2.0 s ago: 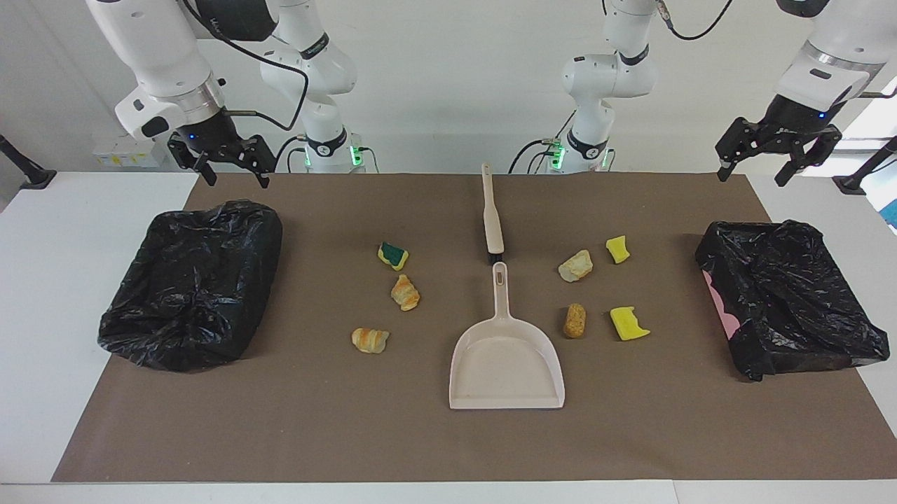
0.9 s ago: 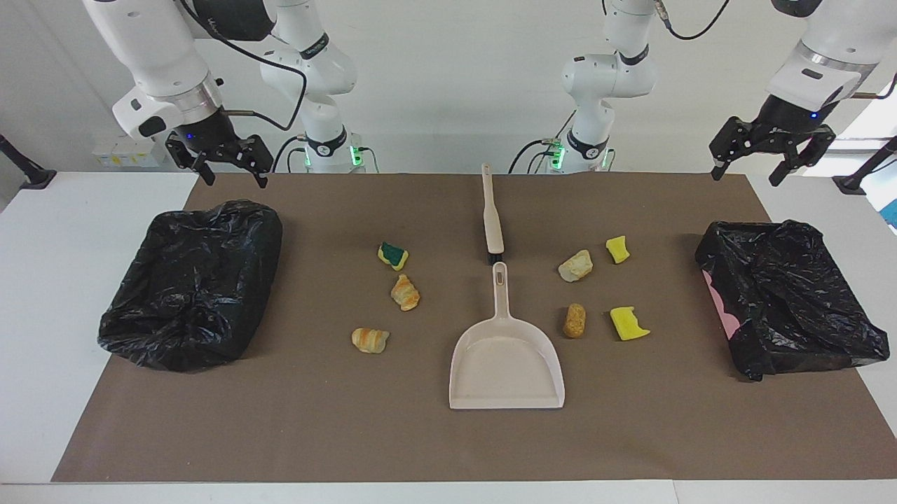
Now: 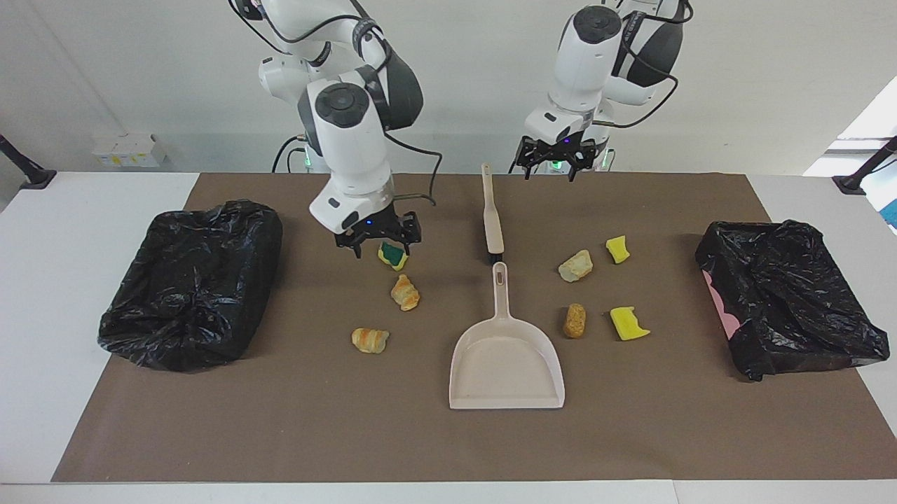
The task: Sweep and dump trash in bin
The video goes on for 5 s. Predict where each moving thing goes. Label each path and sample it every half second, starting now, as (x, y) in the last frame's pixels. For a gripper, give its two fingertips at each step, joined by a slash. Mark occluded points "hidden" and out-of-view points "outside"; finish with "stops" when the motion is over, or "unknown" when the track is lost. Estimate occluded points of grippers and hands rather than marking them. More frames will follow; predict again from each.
beige dustpan: (506, 357) (506, 357) (506, 357) (506, 357) (500, 362) (471, 364) (453, 357) (470, 309) (480, 275) stops
beige hand brush: (492, 218) (492, 218) hidden hidden hidden (492, 218) (494, 221) (549, 249) (622, 279) (672, 293) (627, 296)
large yellow sponge piece: (628, 323) (628, 323) (628, 323) (628, 323) (628, 323) (628, 323) (628, 323) (628, 323) (628, 323) (625, 322) (595, 308)
robot's left gripper: (525, 177)/(565, 179) (483, 176)/(519, 177) (475, 182)/(508, 184) (474, 185)/(500, 186) (476, 184)/(492, 184) (480, 184)/(490, 184) (487, 190)/(496, 190) (533, 209)/(543, 209) (612, 234)/(622, 234) (667, 249)/(679, 249) (653, 263)/(665, 265)
robot's right gripper: (366, 257)/(410, 254) (443, 272)/(484, 272) (473, 294)/(512, 294) (485, 299)/(502, 298) (480, 298)/(495, 298) (441, 295)/(456, 293) (412, 287)/(426, 282) (414, 264)/(422, 254) (426, 255)/(430, 244) stops

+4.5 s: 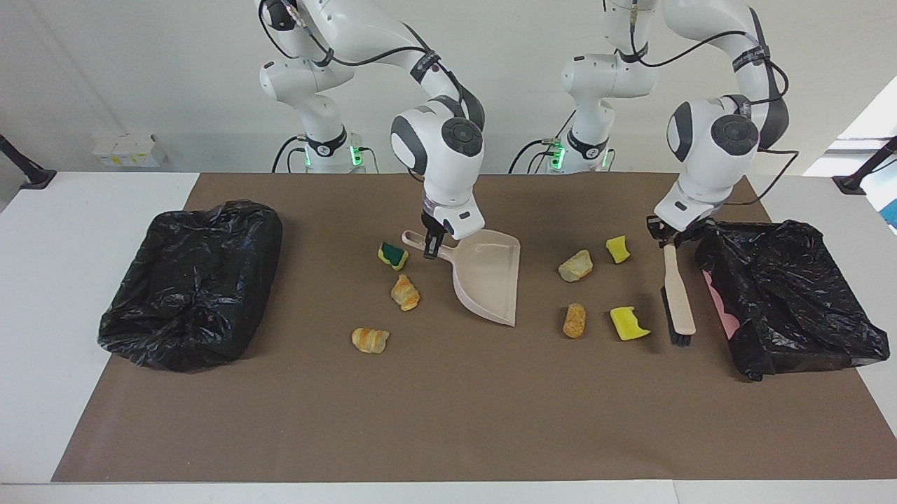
beige dustpan: (482, 272) (482, 272) (482, 272) (481, 273) (479, 267) (484, 261) (491, 255) (497, 251) (496, 256) stops
beige hand brush: (676, 293) (631, 295) (586, 298) (518, 263) (522, 255) (570, 237) (625, 228) (647, 221) (596, 247) (536, 243) (536, 249)
large yellow sponge piece: (628, 323) (598, 309) (568, 295) (497, 257) (487, 246) (488, 239) (493, 232) (499, 227) (503, 235) stops
small yellow sponge piece: (617, 249) (617, 249) (617, 249) (617, 249) (617, 249) (617, 249) (617, 249) (635, 251) (590, 265) (520, 258) (514, 262)
pale bread chunk: (575, 266) (575, 266) (575, 266) (575, 266) (575, 266) (575, 266) (575, 266) (575, 266) (562, 269) (506, 275) (497, 279)
brown nugget: (575, 321) (561, 315) (547, 310) (481, 281) (470, 266) (472, 258) (479, 252) (485, 246) (486, 252) stops
robot's left gripper: (664, 247)/(676, 247) (656, 263)/(668, 265) (596, 256)/(606, 260) (536, 226)/(545, 231) (532, 214)/(541, 218) (559, 190)/(569, 190) (609, 186)/(618, 182) (615, 188)/(624, 184) (577, 209)/(586, 208) (533, 204)/(542, 205) (521, 212)/(530, 213)

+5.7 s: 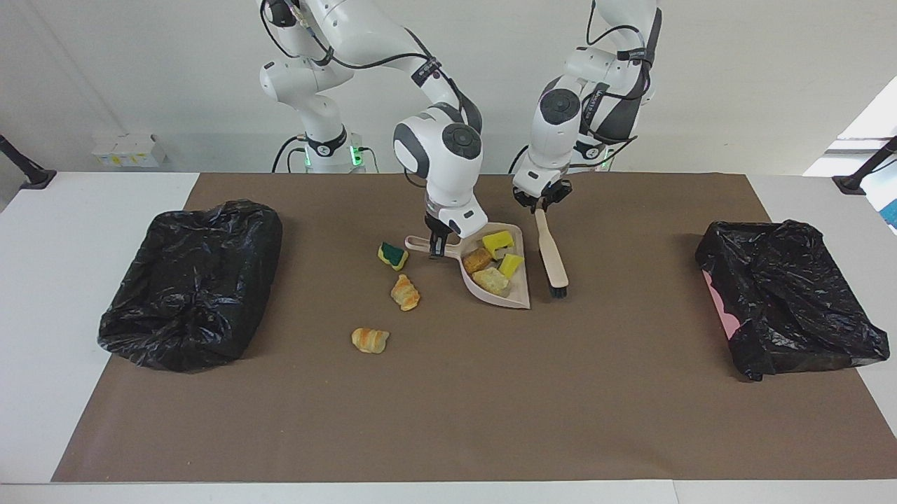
beige dustpan: (489, 263) (464, 263) (396, 272) (310, 278) (231, 267) (154, 252) (130, 245) (111, 226) (136, 223) (197, 243) (262, 275)
beige hand brush: (549, 249) (531, 236) (498, 209) (483, 199) stops
large yellow sponge piece: (498, 244) (474, 241) (408, 247) (327, 250) (254, 240) (182, 227) (186, 233) (194, 235) (193, 234) hidden hidden
small yellow sponge piece: (510, 265) (487, 260) (420, 266) (332, 270) (255, 260) (183, 248) (187, 254) (199, 257) (200, 252) hidden hidden
pale bread chunk: (491, 280) (470, 283) (402, 293) (309, 301) (230, 290) (155, 274) (149, 270) (153, 280) stops
brown nugget: (478, 260) (452, 263) (383, 272) (295, 275) (217, 263) (143, 248) (154, 246) (173, 253) (180, 266) stops
robot's left gripper: (532, 211)/(542, 210) (518, 200)/(527, 199) (488, 171)/(497, 171) (470, 162)/(479, 162) (469, 164)/(479, 164) (465, 182)/(498, 183) (512, 221)/(552, 226) (599, 217)/(645, 221) (679, 175)/(731, 179) (725, 159)/(779, 162) (723, 154)/(777, 158)
robot's right gripper: (433, 258)/(435, 248) (406, 266)/(407, 254) (327, 277)/(329, 264) (239, 280)/(245, 267) (128, 254)/(136, 241) (56, 232)/(64, 220) (48, 222)/(58, 210) (19, 185)/(29, 173) (43, 181)/(54, 169) (111, 206)/(121, 195) (196, 244)/(207, 233)

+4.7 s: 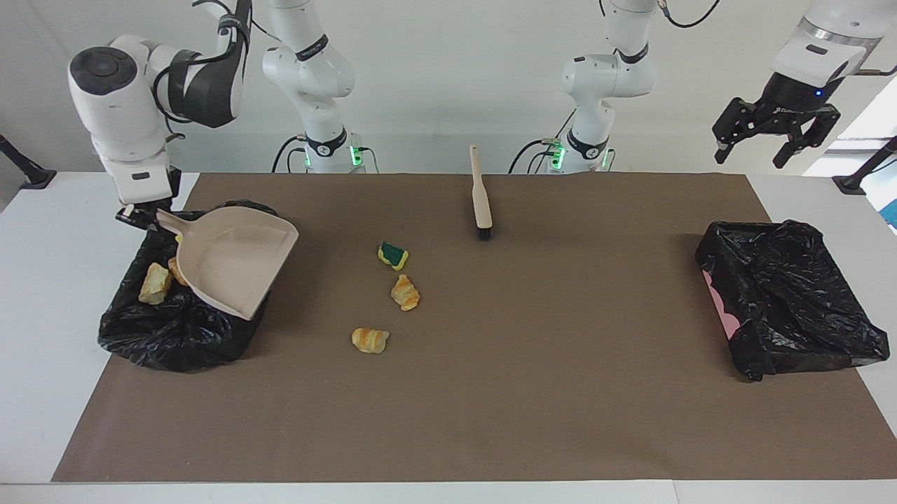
beige dustpan: (231, 256) (292, 293) (364, 306) (432, 316) (464, 327) (475, 332) stops
robot's left gripper: (723, 160)/(777, 164) (721, 153)/(776, 156) (723, 153)/(777, 156) (723, 153)/(777, 156) (723, 152)/(777, 156) (723, 152)/(777, 156) (723, 152)/(777, 156) (710, 144)/(763, 148) (625, 169)/(677, 178) (519, 221)/(564, 229) (459, 266)/(499, 272)
robot's right gripper: (151, 226)/(162, 215) (233, 251)/(245, 242) (328, 253)/(341, 246) (406, 253)/(420, 250) (459, 271)/(472, 271) (456, 278)/(492, 278) (434, 258)/(475, 255) (325, 269)/(372, 261) (273, 247)/(323, 240) (320, 218)/(363, 211) (373, 203)/(410, 198)

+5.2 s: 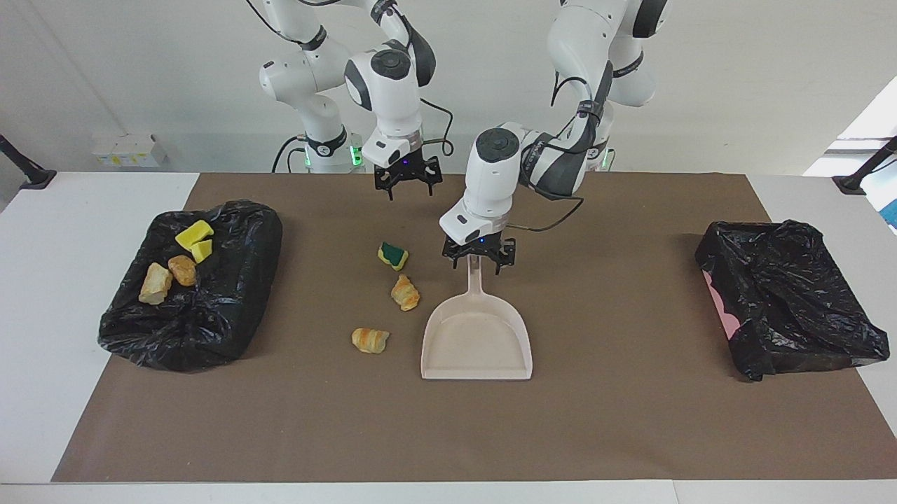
beige dustpan: (475, 332) (475, 332) (474, 333) (478, 340) (499, 339) (500, 317) (512, 310) (523, 304) (522, 302) (517, 296) (510, 286)
beige hand brush: hidden hidden hidden (481, 196) (483, 198) (471, 207) (424, 219) (382, 229) (376, 233) (391, 256) (420, 270)
green and yellow sponge piece: (392, 256) (392, 256) (392, 256) (392, 256) (392, 256) (392, 256) (392, 256) (392, 256) (397, 261) (413, 270) (445, 276)
orange croissant: (405, 293) (405, 293) (405, 293) (405, 293) (405, 293) (405, 293) (405, 293) (405, 293) (405, 293) (409, 294) (433, 297)
robot's left gripper: (457, 267)/(495, 272) (455, 261)/(487, 265) (467, 265)/(480, 267) (492, 270)/(505, 274) (535, 274)/(547, 281) (560, 271)/(567, 281) (589, 281)/(594, 292) (586, 272)/(596, 293) (577, 274)/(585, 289) (580, 277)/(585, 287) (566, 265)/(570, 275)
robot's right gripper: (393, 199)/(429, 194) (456, 187)/(487, 184) (469, 181)/(495, 178) (467, 176)/(486, 174) (473, 174)/(481, 173) (467, 182)/(475, 182) (428, 197)/(438, 198) (396, 194)/(405, 198) (390, 203)/(398, 207) (404, 224)/(412, 228) (431, 237)/(440, 239)

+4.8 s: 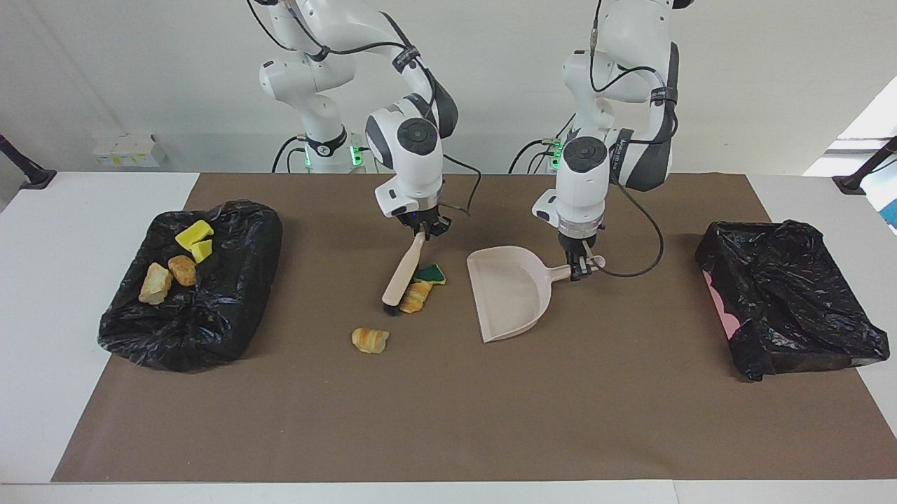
beige dustpan: (513, 290) (508, 282) (508, 282) (508, 284) (507, 287) (507, 287) (507, 287) (512, 284) (556, 282) (652, 276) (760, 263)
beige hand brush: (406, 269) (433, 272) (428, 274) (405, 285) (347, 315) (405, 308) (464, 284) (463, 277) (461, 262) (488, 225) (491, 218)
green and yellow sponge piece: (429, 274) (467, 277) (491, 273) (508, 269) (507, 272) (507, 272) (506, 271) (511, 267) (553, 265) (646, 259) (746, 246)
orange croissant: (416, 295) (459, 298) (493, 293) (519, 289) (519, 290) (519, 290) (524, 287) (530, 286) (570, 285) (668, 277) (775, 260)
striped bread roll: (370, 340) (370, 340) (370, 340) (370, 340) (380, 339) (432, 333) (495, 307) (511, 300) (549, 302) (647, 294) (761, 281)
robot's left gripper: (570, 269)/(574, 279) (562, 259)/(566, 269) (564, 258)/(568, 268) (564, 258)/(569, 268) (560, 256)/(566, 265) (560, 256)/(566, 265) (560, 256)/(567, 265) (563, 257)/(569, 266) (610, 263)/(614, 273) (715, 250)/(723, 260) (831, 223)/(845, 232)
robot's right gripper: (419, 235)/(428, 238) (454, 229)/(463, 230) (479, 211)/(489, 210) (402, 243)/(412, 244) (327, 276)/(338, 276) (376, 276)/(386, 274) (448, 249)/(457, 246) (445, 245)/(454, 241) (446, 226)/(455, 224) (478, 189)/(487, 189) (480, 189)/(488, 189)

